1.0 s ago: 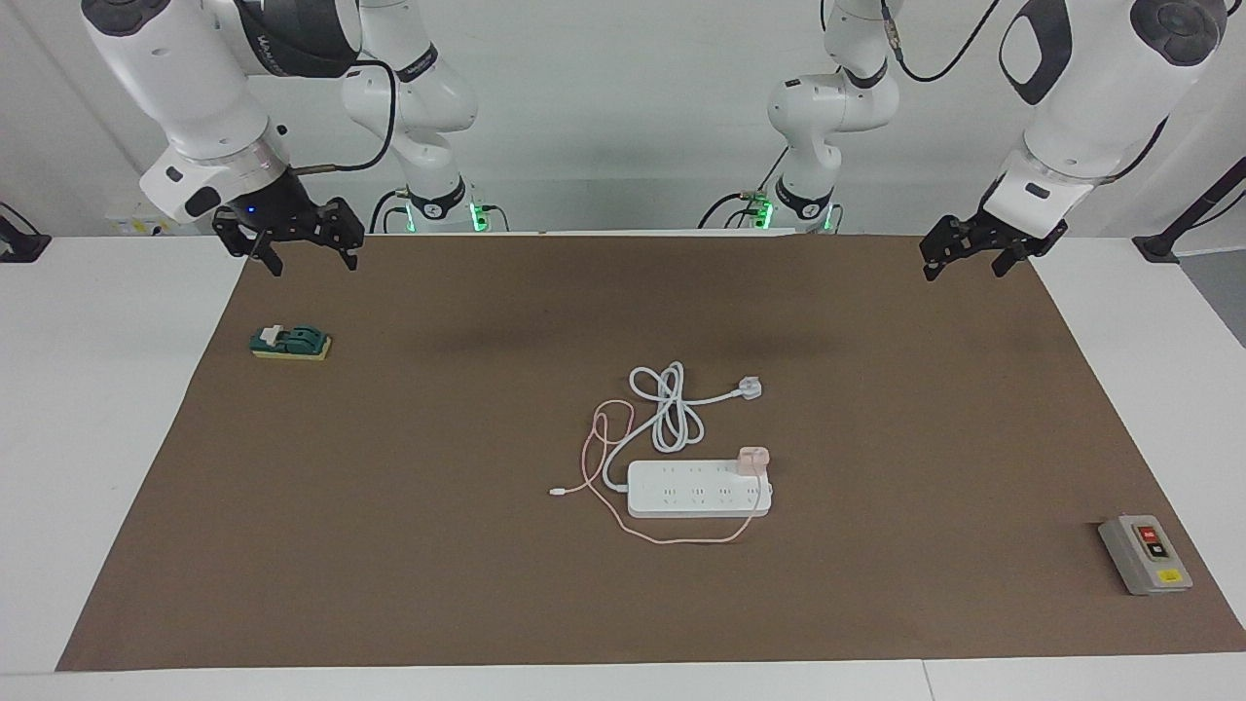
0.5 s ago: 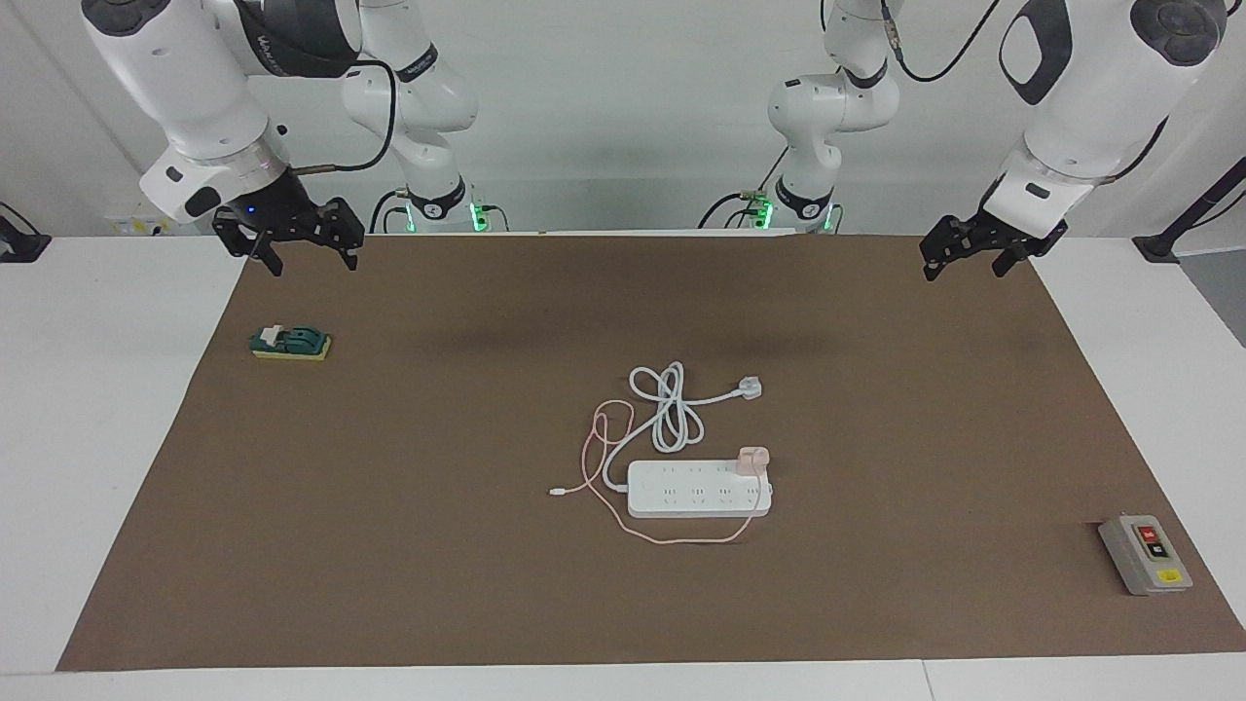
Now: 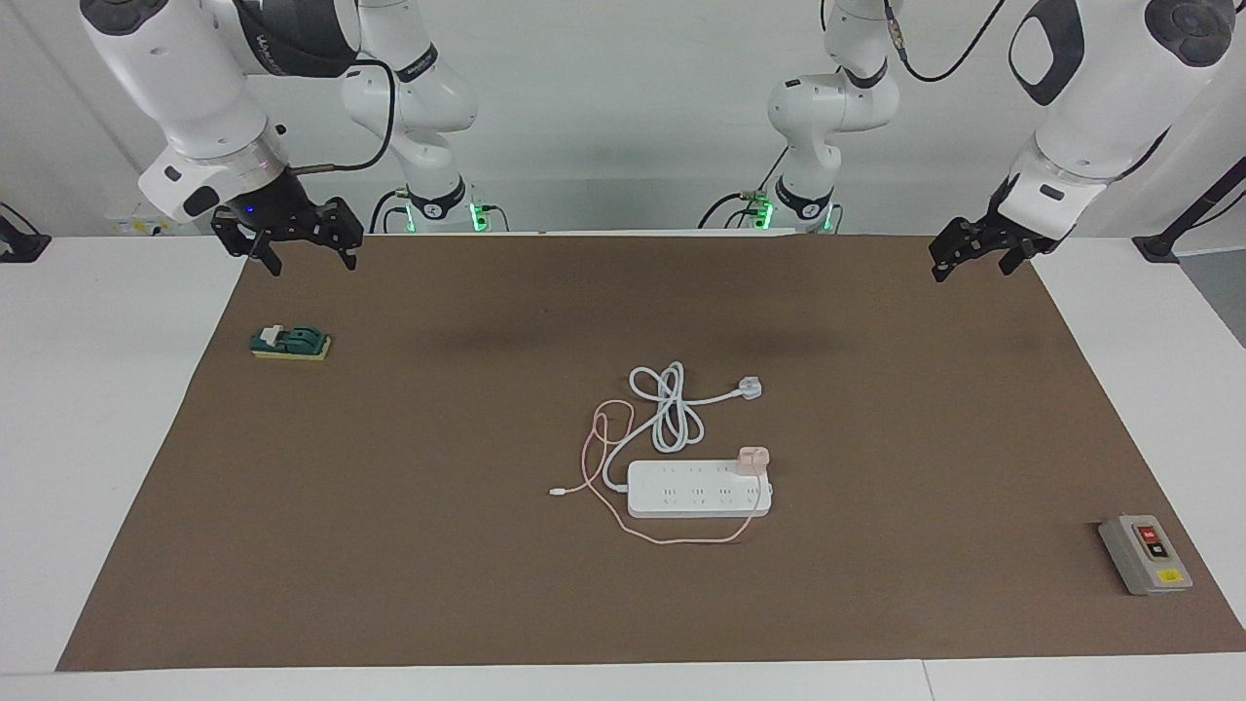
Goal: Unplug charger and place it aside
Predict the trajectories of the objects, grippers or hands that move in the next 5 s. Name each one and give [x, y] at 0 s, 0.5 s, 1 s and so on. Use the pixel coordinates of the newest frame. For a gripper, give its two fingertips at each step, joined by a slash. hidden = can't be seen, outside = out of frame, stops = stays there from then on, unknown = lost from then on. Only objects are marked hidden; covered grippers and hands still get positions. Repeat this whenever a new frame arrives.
pink charger with cable: [753, 460] [753, 460] [753, 460] [753, 460] [753, 460] [753, 460] [753, 460] [753, 460] [753, 460] [755, 458] [780, 446]
robot's left gripper: [943, 276]/[1004, 268] [926, 309]/[971, 281] [889, 402]/[902, 353] [857, 467]/[849, 412] [794, 481]/[780, 429] [772, 485]/[760, 436] [764, 484]/[752, 435] [759, 474]/[755, 458] [759, 474]/[754, 458] [759, 473]/[755, 458] [780, 465]/[776, 449]
robot's right gripper: [281, 269]/[350, 264] [288, 268]/[356, 265] [411, 295]/[467, 305] [529, 348]/[565, 378] [633, 401]/[650, 448] [658, 437]/[671, 487] [661, 454]/[673, 504] [659, 462]/[670, 513] stops

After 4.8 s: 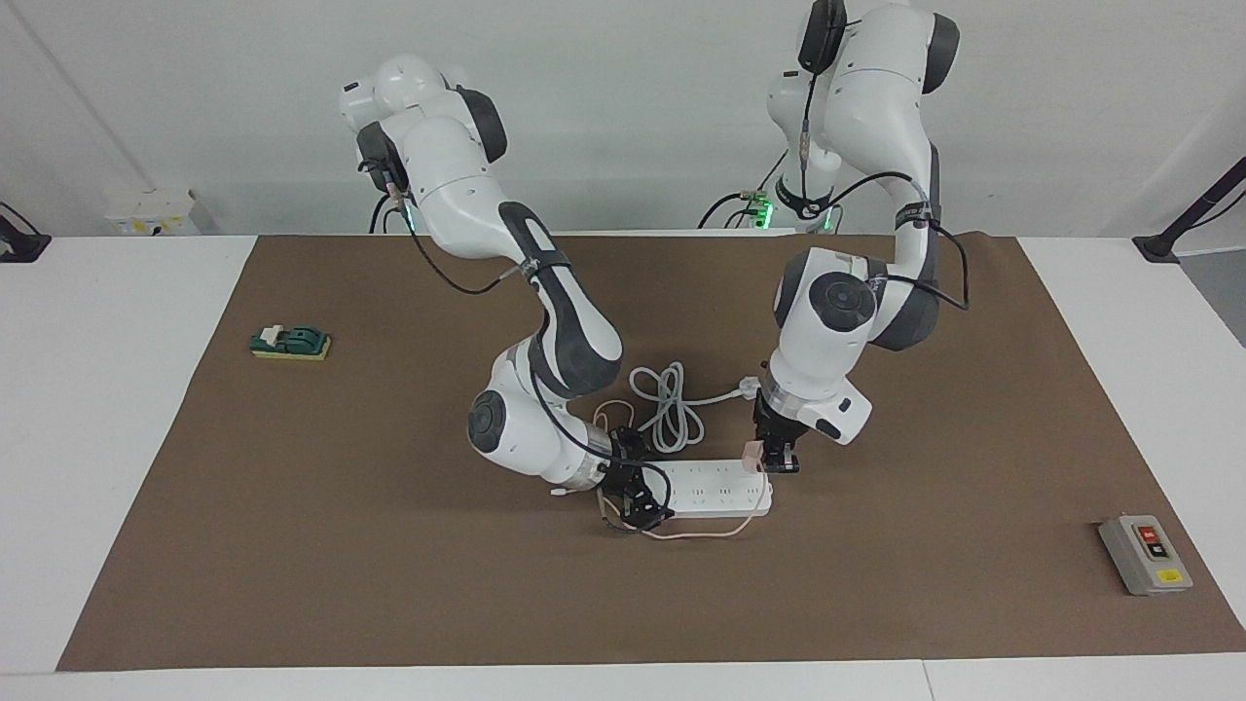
pink charger with cable: [757, 454] [819, 431] [928, 396] [995, 368] [985, 370] [961, 385] [952, 407] stops
robot's left gripper: [765, 469]/[761, 453] [824, 447]/[820, 431] [933, 413]/[932, 396] [1012, 377]/[1012, 362] [967, 393]/[968, 380] [973, 392]/[976, 374] [985, 387]/[1003, 347] [971, 348]/[1011, 324] [960, 274]/[1016, 263] [954, 269]/[1015, 262] [943, 267]/[1005, 262]
robot's right gripper: [659, 464]/[670, 513] [659, 464]/[670, 513] [659, 464]/[670, 513] [658, 460]/[670, 511] [613, 434]/[624, 490] [483, 370]/[501, 420] [379, 321]/[419, 350] [282, 300]/[350, 306] [262, 263]/[334, 263] [277, 260]/[348, 259] [276, 257]/[347, 256]

